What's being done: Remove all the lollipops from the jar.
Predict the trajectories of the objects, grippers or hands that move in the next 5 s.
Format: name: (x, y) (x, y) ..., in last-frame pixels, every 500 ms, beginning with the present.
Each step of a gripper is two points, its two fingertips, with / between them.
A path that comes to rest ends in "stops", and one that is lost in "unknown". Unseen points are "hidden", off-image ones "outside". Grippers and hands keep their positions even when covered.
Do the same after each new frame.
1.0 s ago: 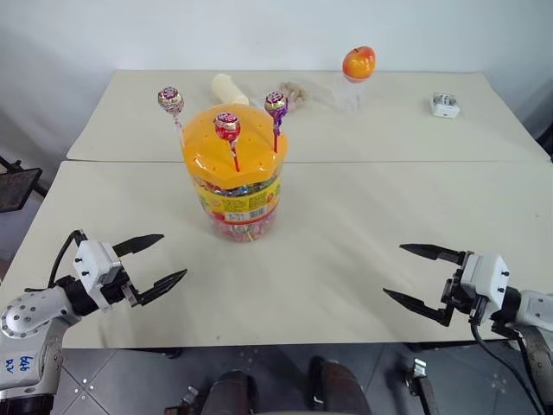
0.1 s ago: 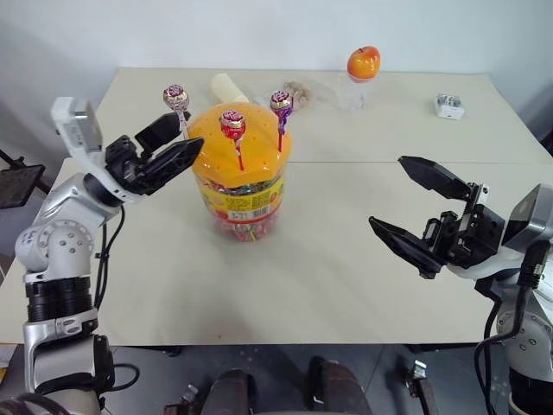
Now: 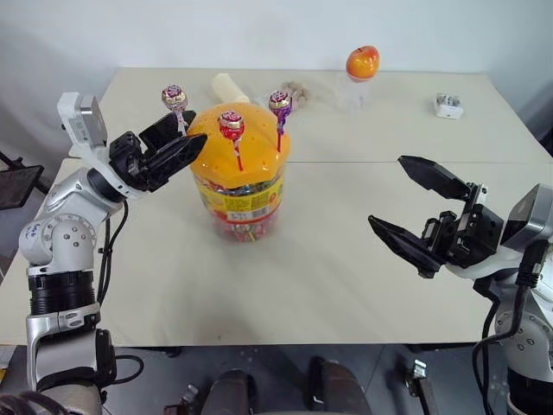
pale pink lollipop: (177, 107) (116, 79) (100, 157) (106, 201) (113, 245) (116, 263) (117, 262) (119, 261) (114, 264) (113, 265) (108, 268)
purple lollipop: (280, 114) (275, 115) (267, 115) (264, 114) (262, 114) (258, 115) (297, 137) (399, 184) (386, 244) (365, 250) (341, 260)
red lollipop: (233, 134) (227, 136) (219, 138) (216, 138) (214, 137) (210, 137) (212, 137) (219, 138) (209, 138) (207, 138) (199, 140)
left gripper: (195, 112)/(207, 134) (137, 93)/(145, 101) (113, 159)/(117, 163) (120, 156)/(124, 171) (127, 153)/(132, 179) (127, 150)/(135, 178) (116, 157)/(124, 190) (118, 188)/(118, 230) (124, 199)/(128, 240) (103, 192)/(113, 226) (83, 184)/(98, 211)
right gripper: (398, 158)/(368, 217) (378, 170)/(355, 234) (346, 183)/(335, 250) (321, 151)/(302, 206) (296, 118)/(270, 161) (269, 118)/(250, 143) (297, 149)/(293, 155) (399, 193)/(398, 195) (349, 215)/(343, 232) (278, 177)/(266, 212) (206, 148)/(191, 197)

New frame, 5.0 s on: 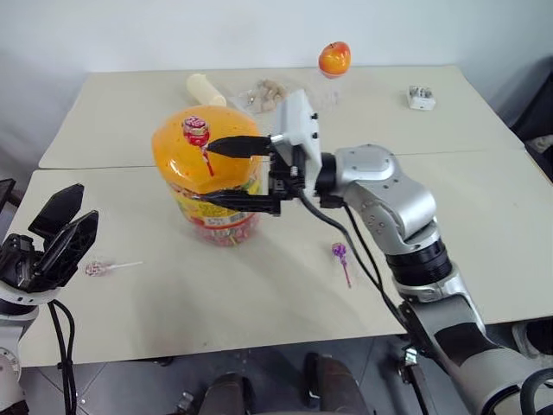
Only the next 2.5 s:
red lollipop: (199, 140) (208, 149) (296, 28) (349, 112) (401, 196) (435, 248)
left gripper: (83, 184)/(98, 211) (92, 185)/(101, 215) (114, 180)/(118, 218) (126, 195)/(138, 232) (139, 211)/(158, 246) (134, 218)/(161, 252)
right gripper: (206, 148)/(191, 197) (193, 159)/(192, 166) (258, 35)/(256, 42) (327, 89)/(318, 108) (396, 143)/(379, 174) (389, 172)/(377, 224)

